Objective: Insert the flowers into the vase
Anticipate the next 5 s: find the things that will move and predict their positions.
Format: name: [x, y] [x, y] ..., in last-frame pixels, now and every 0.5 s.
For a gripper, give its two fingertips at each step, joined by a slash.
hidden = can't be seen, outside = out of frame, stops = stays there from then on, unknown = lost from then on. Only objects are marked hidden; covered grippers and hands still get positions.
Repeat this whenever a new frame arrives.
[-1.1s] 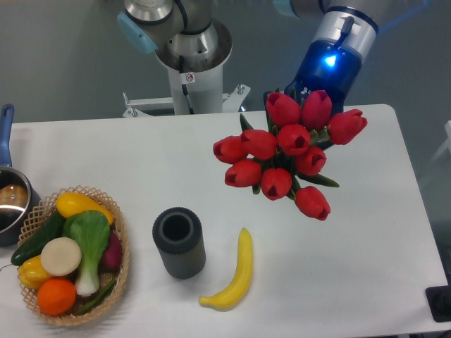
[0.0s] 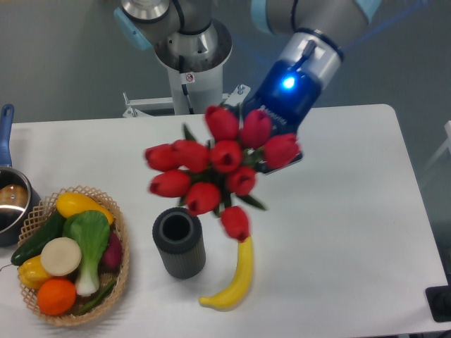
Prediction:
red tulip bouquet: [218, 168] [160, 175] [142, 176] [147, 181] [149, 188] [151, 195] [155, 205] [158, 213] [164, 212] [167, 212] [166, 214]
gripper: [235, 191]/[223, 183] [171, 206]/[161, 196] [156, 202]/[148, 191] [164, 217]/[156, 207] [164, 221]/[156, 211] [164, 225]/[156, 214] [165, 229]/[157, 218] [167, 235]/[159, 223] [175, 233]/[167, 222] stops

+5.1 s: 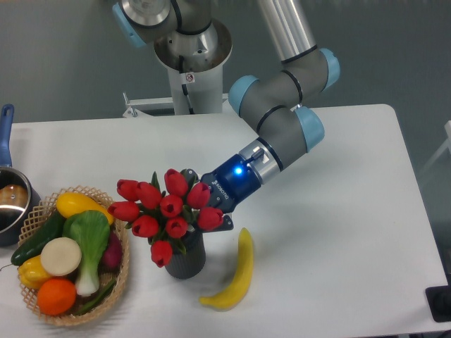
red tulip bouquet: [166, 215] [167, 213] [178, 214] [189, 201] [191, 192] [193, 188] [193, 187] [185, 183] [174, 197] [165, 217] [162, 216]
gripper: [175, 235]/[166, 223] [180, 238]/[171, 226] [180, 237]/[170, 224] [181, 238]/[168, 220] [190, 241]/[169, 212] [196, 243]/[171, 210] [199, 253]/[172, 217] [192, 242]/[166, 208] [198, 236]/[171, 204] [202, 237]/[172, 205] [219, 231]/[187, 201]

